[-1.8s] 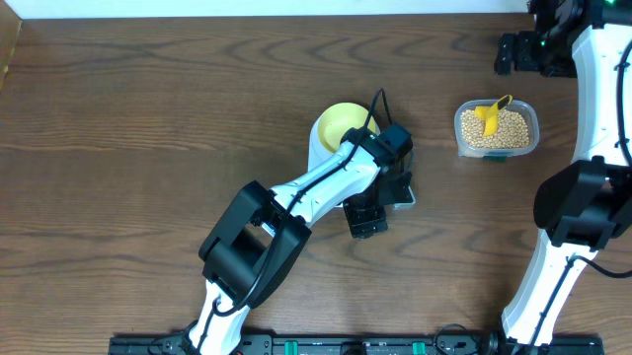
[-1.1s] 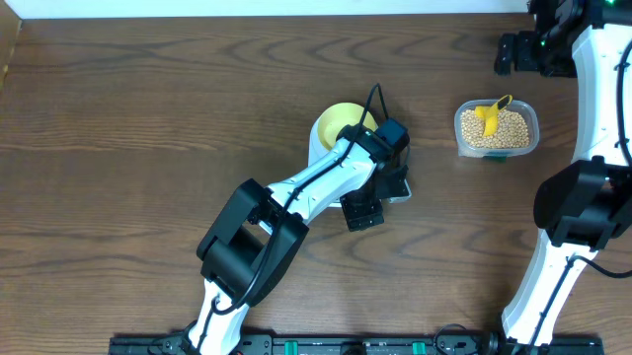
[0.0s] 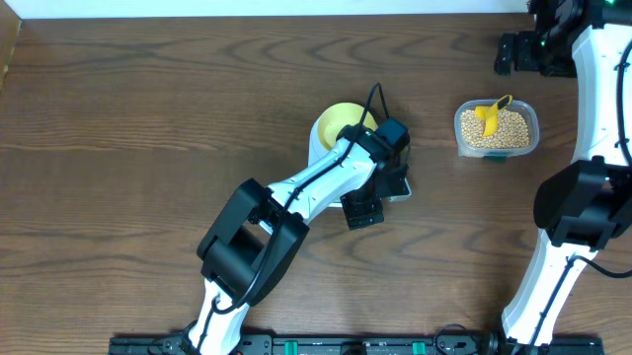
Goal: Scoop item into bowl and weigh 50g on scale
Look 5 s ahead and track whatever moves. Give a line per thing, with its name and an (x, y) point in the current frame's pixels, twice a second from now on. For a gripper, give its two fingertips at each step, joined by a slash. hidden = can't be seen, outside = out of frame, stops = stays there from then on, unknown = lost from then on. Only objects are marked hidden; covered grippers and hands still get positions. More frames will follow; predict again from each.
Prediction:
robot's left gripper: (358, 193)/(366, 226) (358, 189)/(366, 222) (359, 187)/(370, 219) (335, 179)/(362, 209) (308, 181)/(344, 194) (296, 170)/(333, 179) (288, 166)/(325, 171) (285, 178)/(324, 187) (262, 158)/(299, 184) (293, 176)/(296, 221) (298, 175)/(295, 222)

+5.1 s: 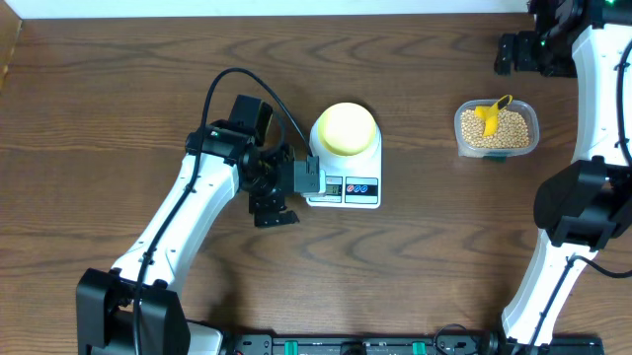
robot's left gripper: (298, 172)/(296, 219) (302, 156)/(301, 203) (298, 156)/(298, 202) (298, 160)/(297, 205) (302, 158)/(301, 205) stops
robot's right gripper: (497, 67)/(548, 69) (497, 67)/(548, 69) (497, 67)/(548, 69) (497, 67)/(548, 69) (497, 67)/(548, 69) (497, 67)/(548, 69) (497, 67)/(548, 69) (497, 67)/(548, 69) (497, 67)/(548, 69) (492, 88)/(518, 92) (481, 100)/(503, 103)

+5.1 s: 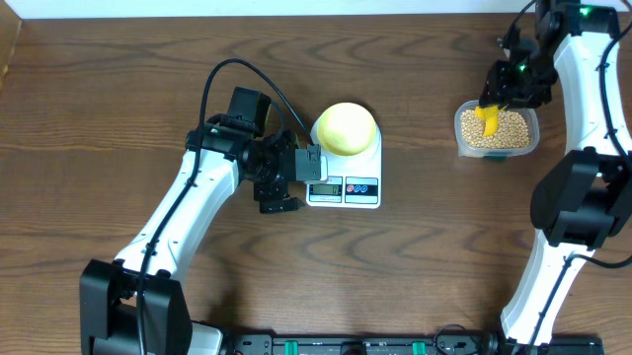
yellow measuring scoop: (491, 115) (491, 115) (491, 115) (492, 115) (492, 115) (491, 116) (496, 110) (508, 109) (528, 114) (513, 121) (505, 122)
robot's right gripper: (481, 104)/(500, 107) (489, 107)/(494, 108) (498, 108)/(498, 108) (498, 108)/(498, 108) (498, 108)/(498, 108) (495, 108)/(495, 108) (500, 102)/(500, 102) (517, 103)/(517, 103) (530, 103)/(530, 103) (508, 112)/(508, 112) (507, 113)/(507, 113)

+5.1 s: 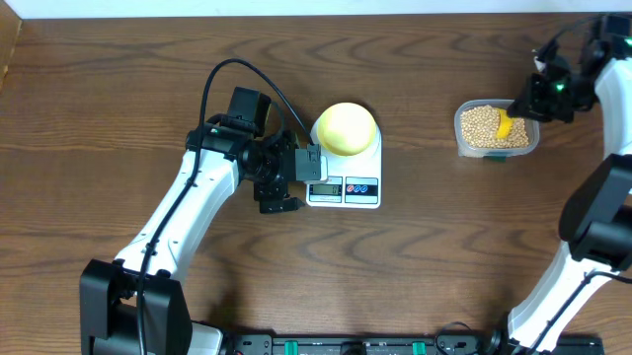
yellow measuring scoop: (505, 121) (509, 124) (530, 117) (529, 114) (527, 114) (525, 116) (522, 119) (521, 119) (522, 117) (525, 116) (513, 110)
robot's right gripper: (509, 112)/(509, 112) (522, 119)/(522, 119) (555, 117)/(555, 117) (557, 114)/(557, 114) (554, 113)/(554, 113) (554, 119)/(554, 119) (537, 117)/(537, 117) (543, 115)/(543, 115) (546, 114)/(546, 114) (550, 119)/(550, 119) (544, 114)/(544, 114)

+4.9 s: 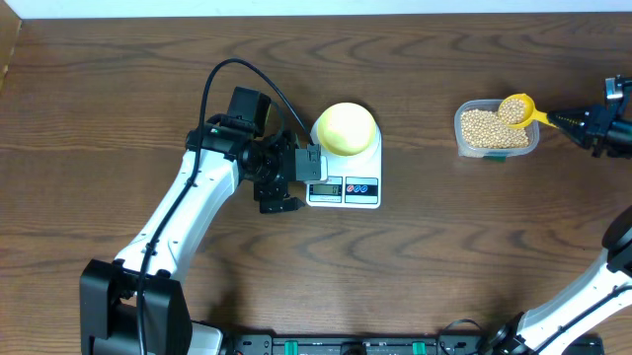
yellow measuring scoop: (521, 112) (478, 103) (423, 103) (379, 108) (362, 106) (360, 108) (357, 109) (356, 108) (358, 105) (352, 108) (350, 105)
robot's right gripper: (549, 115)/(549, 115) (501, 103)/(501, 103) (445, 100)/(445, 100) (403, 103)/(403, 103) (387, 101)/(387, 101) (390, 97)/(390, 97) (376, 102)/(376, 102) (368, 105)/(368, 105) (370, 102)/(370, 102) (362, 109)/(362, 109) (359, 109)/(359, 109)

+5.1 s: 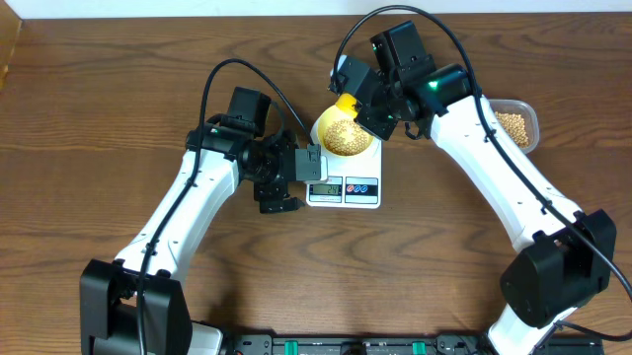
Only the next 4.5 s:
yellow measuring scoop: (350, 105) (367, 94) (431, 91) (494, 109) (512, 123) (512, 126) (505, 119) (511, 115) (526, 112) (525, 110)
robot's right gripper: (360, 109)/(360, 109) (355, 105)/(355, 105) (448, 90)/(448, 90) (516, 104)/(516, 104) (525, 118)/(525, 118) (505, 119)/(505, 119) (521, 111)/(521, 111) (535, 111)/(535, 111) (551, 110)/(551, 110) (550, 108)/(550, 108)

